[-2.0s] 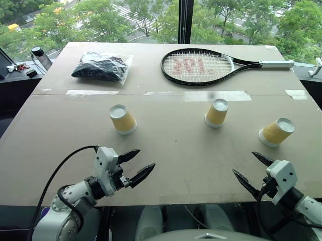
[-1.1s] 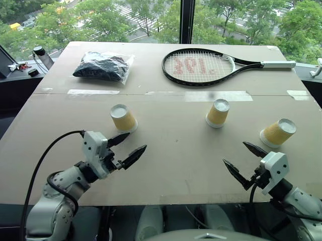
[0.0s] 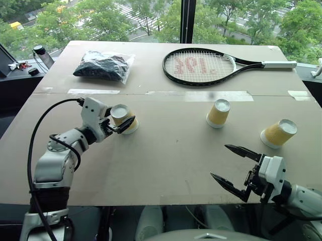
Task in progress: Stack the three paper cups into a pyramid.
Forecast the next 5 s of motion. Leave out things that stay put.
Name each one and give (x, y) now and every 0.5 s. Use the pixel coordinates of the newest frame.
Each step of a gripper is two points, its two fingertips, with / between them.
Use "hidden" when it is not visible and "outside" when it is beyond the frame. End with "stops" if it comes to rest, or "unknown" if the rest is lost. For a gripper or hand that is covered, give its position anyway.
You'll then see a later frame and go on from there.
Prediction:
yellow paper cup: (124, 119) (135, 118) (167, 120) (175, 124) (174, 124) stops
yellow paper cup: (217, 113) (217, 113) (217, 113) (217, 113) (217, 113) (217, 113) (216, 113) (215, 112) (210, 117) (198, 126) (193, 128)
left gripper: (117, 107)/(135, 116) (130, 106)/(145, 114) (165, 106)/(176, 120) (174, 110)/(184, 126) (170, 108)/(181, 126) (153, 109)/(164, 127) (144, 124)/(154, 144) (136, 139)/(144, 162) (132, 143)/(140, 166) (130, 145)/(138, 168) (130, 145)/(137, 168)
right gripper: (224, 145)/(210, 173) (227, 146)/(211, 172) (232, 148)/(213, 171) (238, 153)/(217, 174) (240, 145)/(218, 164) (241, 117)/(218, 129) (233, 110)/(214, 119) (226, 103)/(209, 109) (217, 107)/(202, 113) (203, 114)/(190, 125) (198, 115)/(185, 128)

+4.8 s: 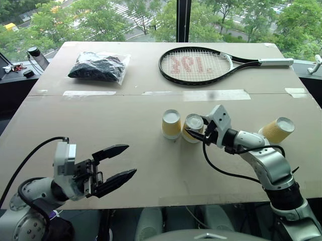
yellow paper cup: (277, 133) (277, 133) (277, 133) (277, 133) (277, 133) (279, 133) (250, 110) (205, 100) (187, 105) (185, 108) (186, 109)
left gripper: (129, 146)/(137, 169) (130, 143)/(138, 166) (134, 139)/(140, 162) (147, 134)/(150, 159) (158, 134)/(158, 164) (160, 134)/(160, 165) (143, 130)/(148, 155) (120, 132)/(127, 153) (107, 136)/(114, 156) (99, 134)/(105, 155) (96, 132)/(101, 155)
right gripper: (197, 116)/(184, 129) (201, 112)/(187, 127) (216, 104)/(199, 119) (265, 101)/(243, 108) (287, 115)/(269, 116) (287, 119)/(273, 121) (260, 95)/(244, 104) (213, 81)/(198, 98) (191, 86)/(179, 104) (188, 90)/(177, 107) (185, 90)/(175, 112)

